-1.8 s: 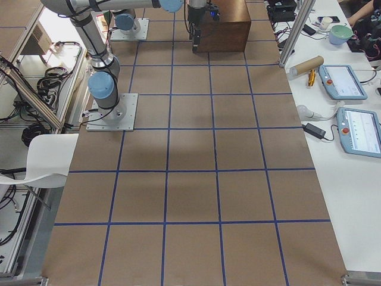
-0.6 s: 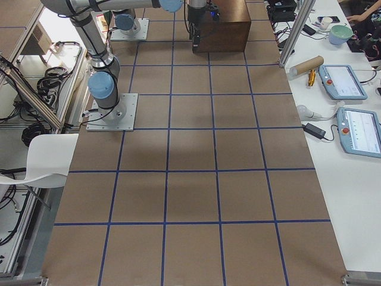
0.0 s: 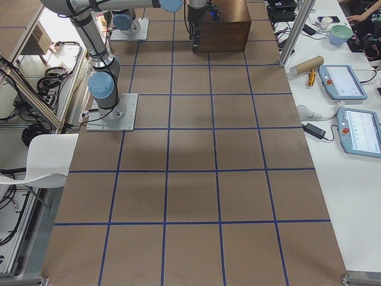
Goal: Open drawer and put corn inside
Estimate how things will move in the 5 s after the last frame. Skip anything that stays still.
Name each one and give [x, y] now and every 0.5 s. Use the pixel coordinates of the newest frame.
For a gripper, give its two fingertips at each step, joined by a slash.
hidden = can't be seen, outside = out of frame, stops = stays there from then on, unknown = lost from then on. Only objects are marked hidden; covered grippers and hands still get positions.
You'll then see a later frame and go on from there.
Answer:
robot's left gripper: outside outside outside outside outside outside [208, 1]/[211, 1] [209, 4]/[212, 4] [209, 6]/[211, 6] stops

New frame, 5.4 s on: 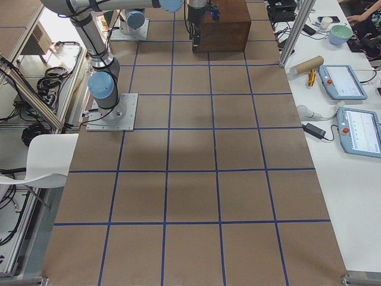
robot's left gripper: [210, 8]/[212, 9] [209, 6]/[211, 7] [208, 4]/[210, 5] [207, 3]/[209, 4] [206, 1]/[209, 3] [206, 0]/[208, 1] outside outside outside outside outside

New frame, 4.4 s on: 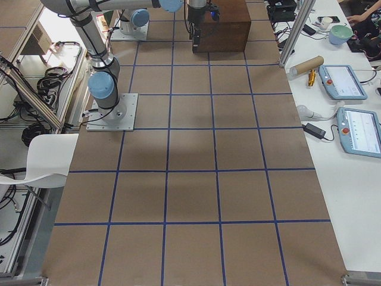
robot's left gripper: outside outside outside outside/[203, 0] outside/[202, 2] outside/[202, 4] [202, 1]/[201, 6] [202, 1]/[201, 6] [202, 2]/[201, 6] stops

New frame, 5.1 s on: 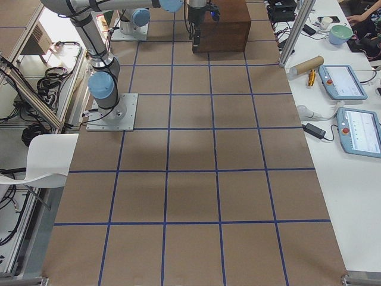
robot's left gripper: [202, 4]/[202, 4] outside outside outside outside outside outside outside outside outside outside

